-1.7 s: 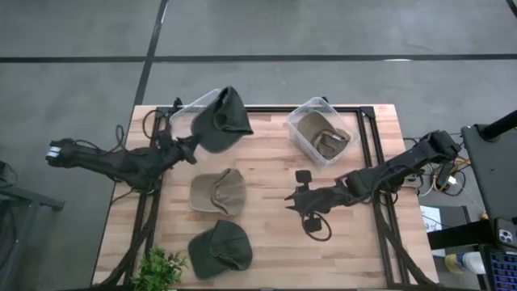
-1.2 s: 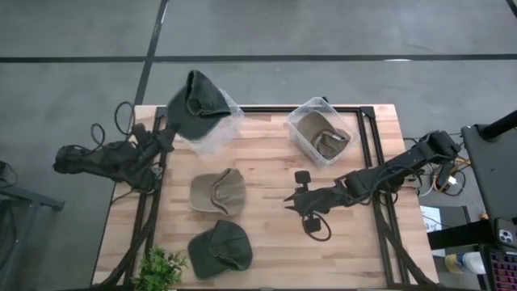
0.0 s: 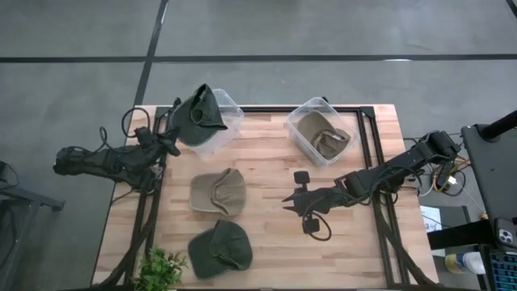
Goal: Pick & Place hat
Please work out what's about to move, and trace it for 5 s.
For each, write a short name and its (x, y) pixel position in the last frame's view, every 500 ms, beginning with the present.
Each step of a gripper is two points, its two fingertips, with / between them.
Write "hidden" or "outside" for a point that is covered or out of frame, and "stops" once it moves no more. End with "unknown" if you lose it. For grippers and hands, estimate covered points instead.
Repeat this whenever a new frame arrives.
dark green cap: (199, 117) (196, 111) (194, 105) (194, 100) (193, 95) (207, 103) (215, 112) (214, 114) (213, 116) stops
robot's left gripper: (181, 128)/(182, 128) (176, 122)/(177, 122) (178, 122)/(179, 122) (178, 120)/(178, 120) (179, 114)/(179, 114) (194, 117)/(194, 117) (198, 121)/(199, 121) (198, 122)/(201, 122) (193, 123)/(199, 123) (181, 118)/(185, 118) (191, 121)/(195, 122)
robot's right gripper: (283, 208)/(283, 203) (280, 205)/(279, 201) (273, 190)/(272, 187) (273, 190)/(273, 187) (273, 190)/(273, 187) (275, 191)/(274, 188) stops

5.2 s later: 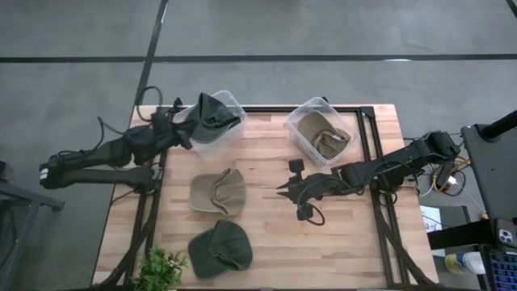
robot's left gripper: (197, 121)/(201, 122) (202, 110)/(202, 110) (201, 117)/(201, 117) (207, 128)/(207, 128) (207, 128)/(207, 128) (204, 124)/(204, 124) (213, 158)/(213, 158) (213, 174)/(215, 177) (215, 203)/(218, 208) (212, 227)/(215, 232) (208, 235)/(211, 240)

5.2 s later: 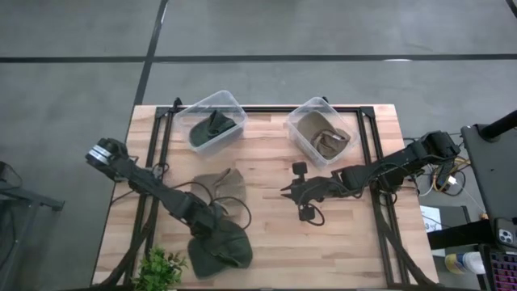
dark green cap: (220, 250) (220, 250) (220, 250) (220, 250) (224, 245) (231, 229) (233, 184) (221, 141) (209, 113) (212, 117) (215, 127)
robot's left gripper: (207, 235)/(210, 241) (201, 230)/(204, 236) (206, 230)/(209, 235) (211, 235)/(214, 241) (214, 238)/(214, 238) (219, 217)/(219, 218) (218, 172)/(218, 173) (205, 132)/(205, 132) (194, 101)/(194, 101) (202, 103)/(202, 103) (209, 111)/(209, 112)

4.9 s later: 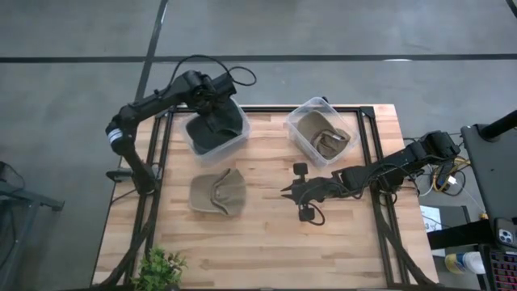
dark green cap: (215, 125) (218, 133) stops
clear plastic bin: (214, 130) (218, 136) stops
robot's left gripper: (208, 111)/(208, 111) (213, 120)/(213, 121) (203, 117)/(207, 123) (205, 125)/(210, 131) (218, 160)/(221, 168) (217, 200)/(220, 208) (217, 214)/(220, 222) (213, 216)/(216, 224) (210, 211)/(213, 219) (206, 208)/(208, 217) (204, 204)/(206, 213)

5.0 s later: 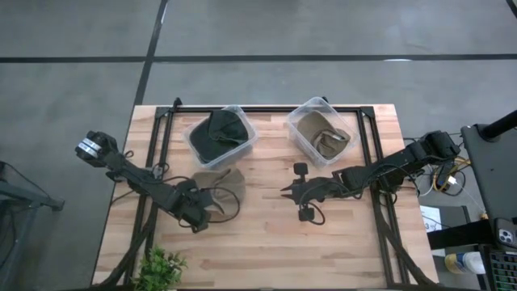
tan cap: (219, 191) (229, 196) (240, 201) (247, 204) (259, 218) (258, 217) (258, 217) (258, 217) (263, 208) (271, 193) (284, 175)
robot's left gripper: (204, 204)/(206, 213) (216, 211)/(216, 211) (235, 220)/(235, 220) (240, 219)/(240, 219) (246, 209)/(246, 209) (234, 215)/(235, 215) (230, 203)/(235, 209) (234, 205)/(239, 211) (241, 209)/(241, 209) (247, 195)/(247, 195) (256, 177)/(256, 177)
robot's right gripper: (281, 195)/(281, 192) (281, 195)/(281, 192) (281, 195)/(281, 192) (281, 195)/(281, 192) (285, 192)/(285, 189) (286, 196)/(286, 193) (288, 197)/(288, 195) (289, 197)/(288, 195) (289, 197)/(288, 195) (293, 194)/(292, 191) (310, 190)/(309, 187)

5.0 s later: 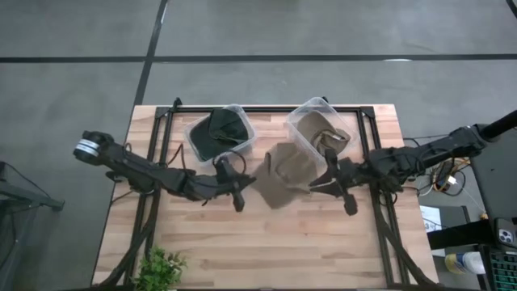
tan cap: (284, 175) (277, 127) (274, 112) (277, 114) (279, 114) (274, 126) (284, 112) (292, 112) (288, 126) (284, 129) (258, 133)
robot's left gripper: (256, 177)/(256, 177) (246, 140)/(246, 140) (240, 126)/(240, 126) (241, 127)/(242, 127) (244, 129)/(244, 129) (244, 130)/(248, 135) (241, 132)/(249, 142) (241, 133)/(249, 143) (246, 137)/(253, 149) (242, 134)/(248, 149) (241, 131)/(247, 145)
robot's right gripper: (310, 190)/(309, 187) (301, 177)/(301, 169) (286, 164)/(290, 154) (284, 150)/(288, 140) (284, 143)/(286, 138) (285, 140)/(286, 140) (314, 118)/(314, 117) (312, 115)/(312, 115) (295, 131)/(295, 130) (285, 131)/(285, 131) (263, 133)/(263, 133)

